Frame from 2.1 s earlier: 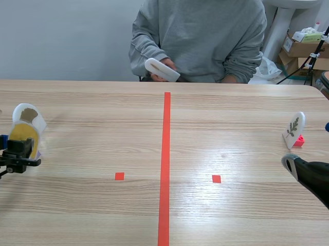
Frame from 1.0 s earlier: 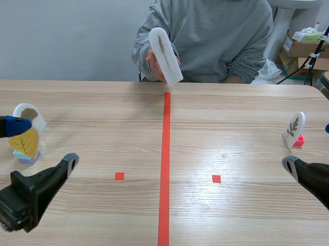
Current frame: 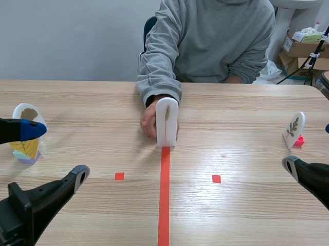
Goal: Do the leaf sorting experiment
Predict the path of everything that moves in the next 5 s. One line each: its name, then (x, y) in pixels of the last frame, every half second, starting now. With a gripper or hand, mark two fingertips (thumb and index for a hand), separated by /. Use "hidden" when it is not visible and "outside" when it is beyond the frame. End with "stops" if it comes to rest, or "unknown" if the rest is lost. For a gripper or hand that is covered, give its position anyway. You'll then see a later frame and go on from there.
narrow white card with thin brown leaf: (167, 122) (166, 128) (166, 131) stops
hand on the left: (178, 131)/(156, 137) (180, 138)/(149, 141) (185, 96)/(173, 100) outside outside outside outside outside outside outside outside
robot's left gripper: (44, 132)/(82, 165) (44, 132)/(82, 165) (44, 132)/(82, 165) (44, 132)/(82, 165) (44, 132)/(82, 165) (44, 132)/(82, 165) (58, 133)/(92, 164) (79, 133)/(104, 157) (129, 130)/(151, 152) (148, 129)/(169, 151) (160, 137)/(173, 152)

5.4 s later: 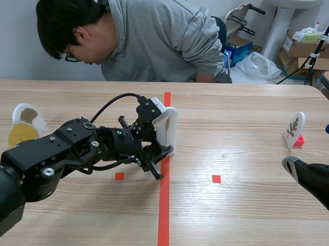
narrow white card with thin brown leaf: (167, 132) (169, 135) (150, 124) (132, 114) (68, 130) (51, 131) (28, 130) (14, 128) (12, 130) stops
yellow leaf card on purple block: (24, 142) (24, 142) (24, 142) (24, 142) (24, 142) (24, 142) (8, 142) hidden hidden (1, 145) (1, 145)
robot's left gripper: (164, 140)/(170, 147) (166, 142)/(168, 144) (167, 143)/(167, 143) (151, 121)/(151, 121) (78, 141)/(78, 141) (56, 145)/(56, 145) (30, 142)/(31, 142) (15, 136)/(15, 136) (11, 138)/(19, 139) (1, 135)/(29, 139) outside

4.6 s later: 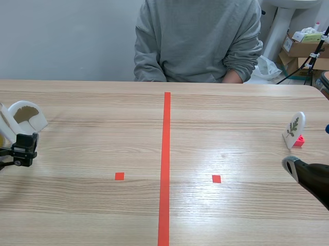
green compound leaf card on orange block: hidden hidden hidden (140, 31) (154, 64) (164, 89) (166, 94) (168, 97) stops
hand on the left: outside outside outside (155, 47)/(151, 56) (166, 84)/(156, 90) outside outside outside outside outside outside
robot's left gripper: outside/(32, 135) outside (12, 99)/(50, 125) (75, 139)/(108, 168) (56, 143)/(90, 170) (52, 145)/(86, 172) stops
robot's right gripper: (290, 156)/outside (291, 158)/outside (291, 158)/outside (291, 156)/outside (298, 169)/outside (299, 174)/outside (299, 174)/outside (299, 174)/outside (299, 175)/outside (299, 175)/outside (302, 183)/outside

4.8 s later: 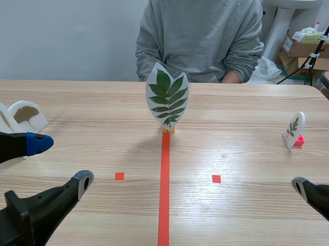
green compound leaf card on orange block: (168, 97) (168, 97) (168, 97) (168, 97) (166, 98) (161, 98) (158, 100) (160, 96) (188, 96) (254, 101) hidden
robot's left gripper: (52, 145)/(86, 171) (52, 144)/(86, 171) (51, 139)/(86, 166) (50, 138)/(86, 163) (50, 138)/(86, 162) stops
robot's right gripper: (299, 177)/outside (296, 153)/outside (244, 110)/(273, 92) (196, 103)/(219, 84) (159, 107)/(180, 87) (152, 109)/(168, 95) (157, 101)/(159, 99) (157, 99)/(158, 99) (188, 80)/(188, 79) (256, 96)/(257, 95) outside

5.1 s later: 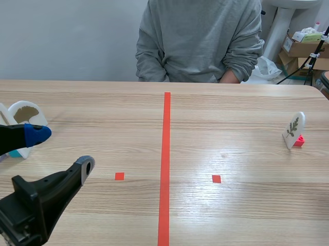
green compound leaf card on orange block: hidden (324, 154) (326, 158) (326, 161) (326, 164) (326, 167) (326, 167) hidden (326, 167) hidden hidden
dark green oval leaf card on green block: hidden hidden hidden hidden hidden hidden hidden hidden (166, 81) (168, 118) (168, 118)
hand on the left: outside outside outside outside outside outside outside outside (172, 95)/(160, 101) (176, 132)/(160, 136) outside
robot's right gripper: outside outside outside outside outside outside outside (270, 159)/(298, 141) (266, 163)/(297, 143) (266, 156)/(297, 137) (266, 157)/(297, 137)

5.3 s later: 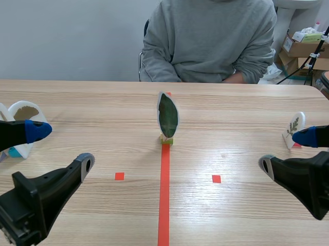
hand on the right: outside outside (173, 51)/(167, 67) (179, 62)/(172, 74) (145, 75)/(140, 81) outside outside outside outside outside outside
robot's left gripper: (50, 132)/(86, 155) (50, 132)/(86, 155) (50, 132)/(86, 155) (50, 132)/(86, 155) (50, 132)/(86, 155) (63, 133)/(96, 155) (103, 127)/(125, 147) (133, 112)/(152, 128) (157, 114)/(176, 130) (163, 116)/(183, 133) (175, 122)/(178, 125)

